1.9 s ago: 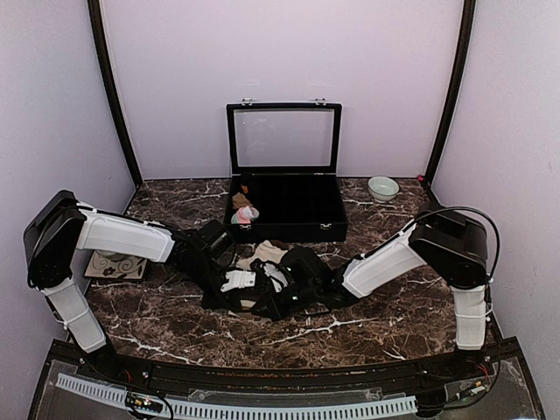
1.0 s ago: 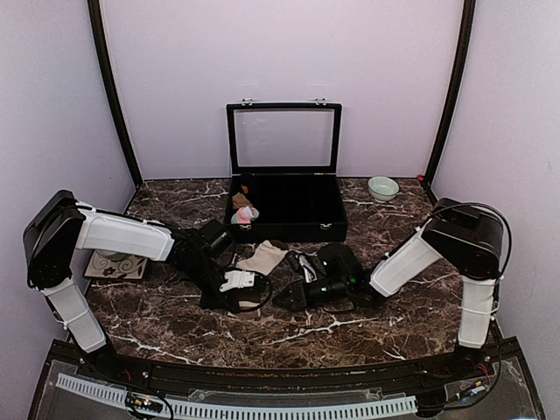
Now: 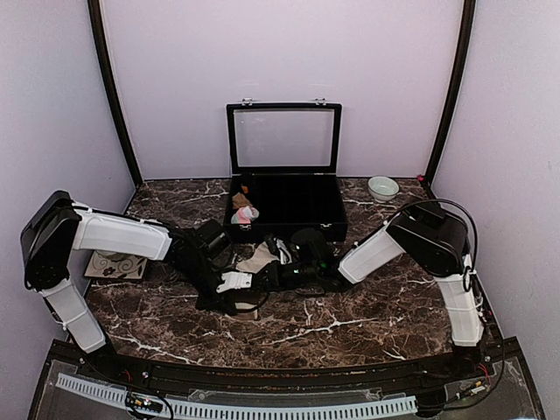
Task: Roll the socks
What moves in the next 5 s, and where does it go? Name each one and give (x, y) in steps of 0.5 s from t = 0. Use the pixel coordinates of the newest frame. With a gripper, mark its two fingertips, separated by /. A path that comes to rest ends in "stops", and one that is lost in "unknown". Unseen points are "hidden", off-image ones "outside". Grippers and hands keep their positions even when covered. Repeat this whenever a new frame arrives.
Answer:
robot's right gripper: (253, 280)/(254, 281) (257, 281)/(259, 281) (256, 283)/(258, 283) (262, 284)/(263, 284) (255, 298)/(257, 297) (267, 307)/(271, 304) (265, 326)/(268, 317) (254, 332)/(255, 318) (250, 328)/(249, 314) (254, 317)/(253, 305) (256, 316)/(256, 306)

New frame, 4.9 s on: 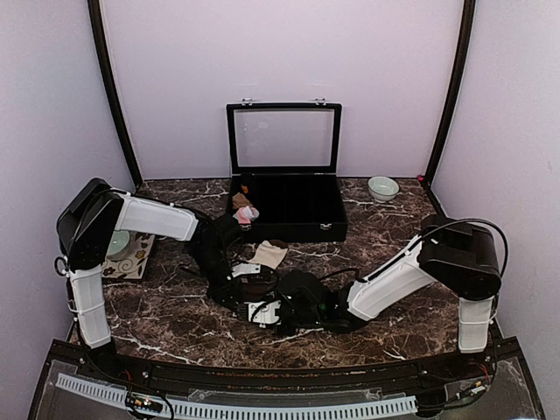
robot's left gripper: (241, 308)/(241, 312) (240, 306)/(239, 312) (225, 294)/(224, 306) (214, 288)/(213, 300) (230, 310)/(226, 323) (234, 307)/(231, 318) (237, 300)/(234, 312) (240, 300)/(236, 312) (237, 293)/(233, 309) (237, 307)/(232, 320) (238, 304)/(234, 318)
robot's right gripper: (255, 316)/(255, 306) (255, 314)/(255, 310) (245, 309)/(245, 308) (248, 314)/(248, 313) (253, 315)/(253, 315) stops

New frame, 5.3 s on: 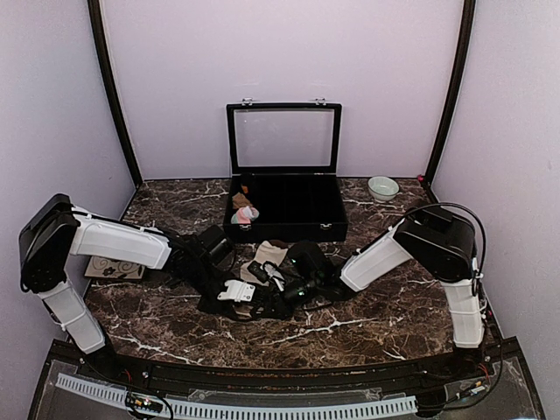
beige and brown socks: (258, 277) (259, 278) (258, 283) (256, 289) (255, 293) stops
robot's left gripper: (240, 306)/(236, 317) (241, 306)/(240, 308) (242, 312)/(241, 314) (238, 332)/(238, 333) (238, 329)/(238, 330) stops
robot's right gripper: (256, 318)/(256, 318) (257, 320)/(260, 316) (286, 319)/(302, 299) (299, 326)/(314, 299) (263, 338)/(266, 315) (252, 334)/(252, 324) (254, 329)/(255, 324) (255, 341)/(262, 306) (298, 306)/(322, 290) (262, 303)/(282, 291) (268, 336)/(273, 320)

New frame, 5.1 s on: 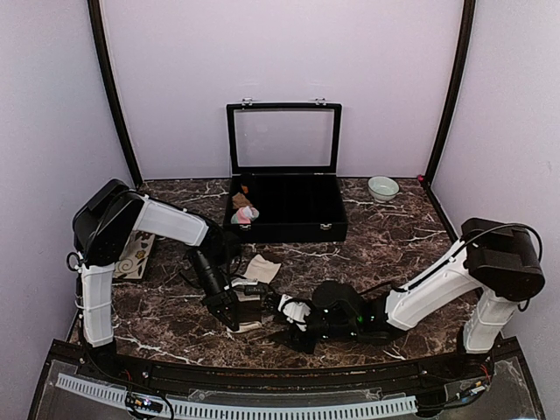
robot's left gripper: (235, 328)/(235, 328) (235, 328)/(235, 328) (234, 327)/(234, 328) (233, 326)/(233, 327) (217, 287)/(214, 317) (235, 302)/(223, 337) (243, 315)/(239, 324) (244, 314)/(239, 328) (244, 309)/(238, 327) (248, 306)/(233, 342) (248, 314)/(238, 338)
robot's right gripper: (268, 338)/(273, 322) (246, 342)/(247, 327) (246, 326)/(246, 324) (247, 325)/(247, 325) (250, 321)/(250, 321) (253, 322)/(253, 322) stops

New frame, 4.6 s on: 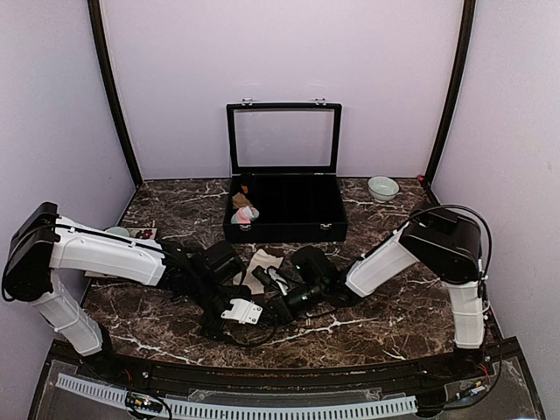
robot's left gripper: (250, 310)/(235, 343) (247, 315)/(238, 337) (245, 316)/(236, 337) (249, 320)/(239, 340) (245, 319)/(237, 338) (242, 317)/(235, 334) (248, 313)/(242, 327) stops
robot's right gripper: (257, 322)/(257, 322) (257, 322)/(257, 322) (258, 322)/(258, 322) (258, 322)/(258, 322) (258, 322)/(258, 322) (258, 322)/(258, 322) (277, 322)/(277, 322) (288, 324)/(288, 324) (257, 322)/(257, 320) (256, 325)/(256, 316) (256, 317)/(255, 306)

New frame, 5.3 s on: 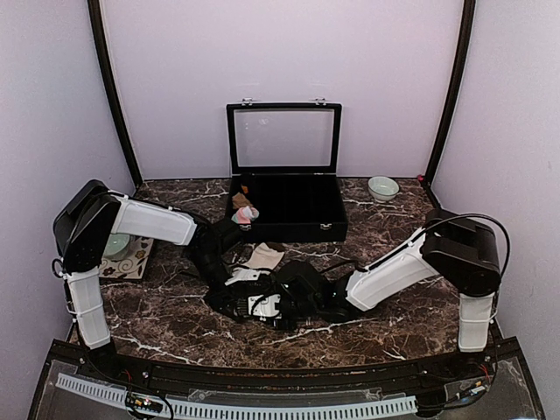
beige and brown socks: (258, 278) (257, 278) (255, 278) (254, 280) (255, 285) (255, 288) (256, 289) (259, 288) (264, 289) stops
robot's left gripper: (245, 313)/(240, 323) (243, 312)/(238, 321) (238, 309)/(234, 319) (224, 291)/(218, 321) (216, 273)/(215, 308) (242, 309)/(234, 332) (245, 312)/(239, 329) (242, 318)/(241, 324) (249, 318)/(248, 321) stops
robot's right gripper: (256, 316)/(255, 306) (252, 312)/(252, 303) (250, 310)/(251, 309) (252, 317)/(252, 317) (255, 327)/(255, 327) (257, 328)/(257, 328) (257, 327)/(257, 327) (258, 325)/(258, 325) (279, 330)/(282, 324) (277, 336)/(281, 326) (259, 330)/(261, 317)

